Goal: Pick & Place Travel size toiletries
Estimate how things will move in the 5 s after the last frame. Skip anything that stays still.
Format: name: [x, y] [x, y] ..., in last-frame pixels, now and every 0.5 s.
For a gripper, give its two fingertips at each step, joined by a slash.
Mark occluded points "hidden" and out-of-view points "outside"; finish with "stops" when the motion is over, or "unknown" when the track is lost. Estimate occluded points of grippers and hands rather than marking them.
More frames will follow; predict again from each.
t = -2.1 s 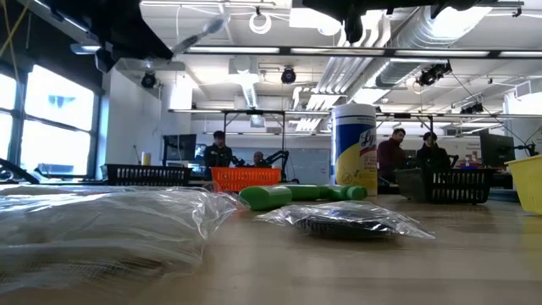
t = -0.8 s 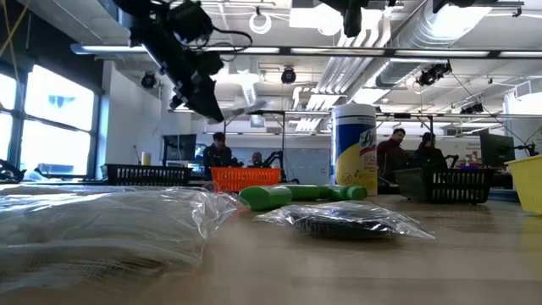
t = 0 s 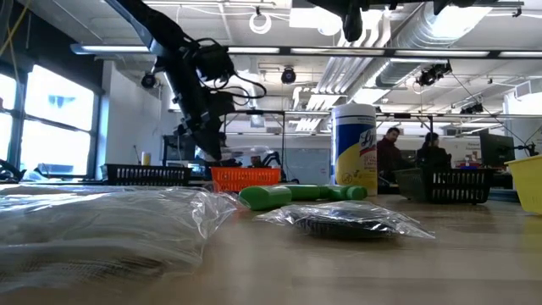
wrapped gray and white toothbrush: [230, 155] [230, 168] stops
robot's left gripper: [217, 157]/[217, 157] [217, 156]/[225, 154] [227, 148]/[234, 142] [254, 105]/[254, 105] [254, 92]/[254, 92] [255, 86]/[255, 85] [254, 69]/[254, 68] [220, 32]/[220, 32] [185, 2]/[185, 2] outside outside

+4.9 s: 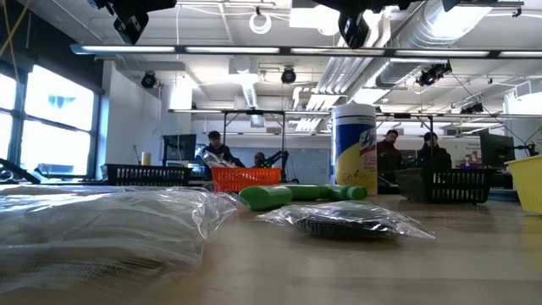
small green bottle: [265, 198] [265, 198] [265, 198] [265, 198] [265, 198] [272, 198] [284, 197] [295, 197] [302, 197] [306, 196] [307, 196]
robot's left gripper: [175, 2]/[175, 2] [153, 7]/[153, 7] [144, 4]/[144, 4] [144, 4]/[144, 4] [144, 9]/[144, 9] [144, 13]/[144, 13] [144, 15]/[144, 15] stops
robot's right gripper: outside [273, 1]/[273, 1] [269, 49]/[269, 49] [256, 74]/[256, 74] [265, 133]/[264, 136] [273, 172]/[263, 169] [277, 193]/[262, 189] [285, 196]/[269, 193] [308, 203]/[288, 201] [308, 204]/[291, 202] [304, 204]/[293, 202]

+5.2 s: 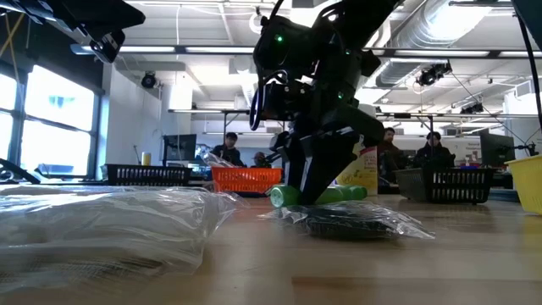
small green bottle: [307, 196] [302, 147] [317, 75] [375, 41] [454, 44] [510, 97] hidden hidden hidden hidden hidden
robot's right gripper: [304, 203]/[292, 202] [286, 147]/[281, 149] [287, 58]/[288, 68] [355, 41]/[358, 53] [426, 56]/[430, 65] [480, 107]/[491, 113] outside outside outside [479, 71]/[484, 81] [400, 34]/[401, 42]

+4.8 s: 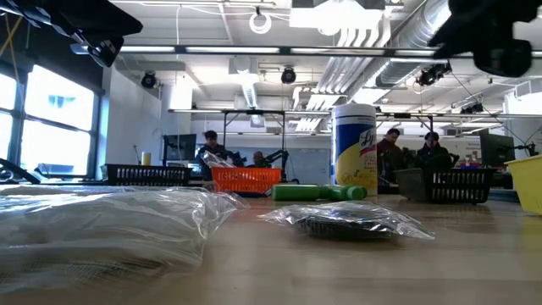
robot's left gripper: [141, 27]/[141, 27] [141, 27]/[141, 27] [141, 26]/[141, 26] [142, 24]/[142, 24] [139, 25]/[139, 25] [127, 85]/[127, 85] [123, 96]/[123, 96] [126, 107]/[121, 87] [135, 103]/[127, 75] [155, 115]/[150, 94] [152, 143]/[153, 127]
robot's right gripper: [429, 48]/[431, 57] [373, 23]/[374, 30] [338, 29]/[339, 35] [316, 26]/[317, 33] stops

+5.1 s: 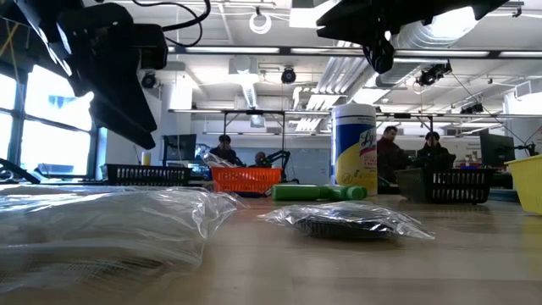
wrapped red and white toothbrush: [108, 191] [108, 191] [108, 191] [108, 191] [108, 192] [108, 193] [111, 193] [112, 193] [113, 193] [116, 191] [120, 190]
robot's left gripper: [152, 145]/[153, 129] [152, 152]/[157, 138] [154, 176]/[160, 166] [152, 187]/[160, 177] [149, 196]/[155, 188] [144, 209]/[151, 203] [148, 207]/[154, 202] [150, 207]/[156, 201] [150, 207]/[156, 201] [150, 206]/[156, 201] [155, 203]/[157, 200]

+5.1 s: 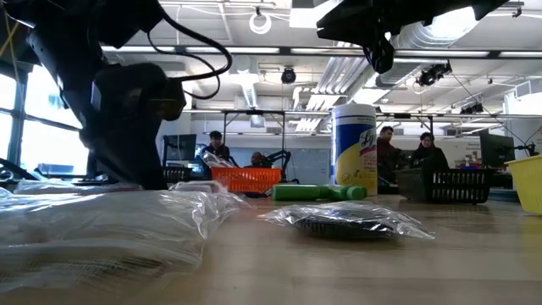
wrapped red and white toothbrush: [121, 190] [140, 179] [152, 146] [163, 123] [190, 103] [215, 92] [220, 109] [226, 129] [228, 151] [228, 163] [227, 168]
robot's left gripper: [162, 198]/[163, 196] [171, 190]/[172, 189] [189, 139]/[190, 138] [196, 124]/[196, 122] [227, 94]/[228, 92] [237, 91]/[238, 90] [232, 103]/[233, 103] [239, 128]/[240, 128] [240, 151]/[241, 152] [240, 159]/[242, 159] [244, 151]/[252, 151]
robot's right gripper: [317, 26]/[318, 33] [317, 26]/[318, 33] [317, 26]/[318, 33] [317, 27]/[318, 34] [317, 27]/[318, 34] [319, 27]/[319, 33] [317, 31]/[318, 37] [316, 38]/[317, 44] stops

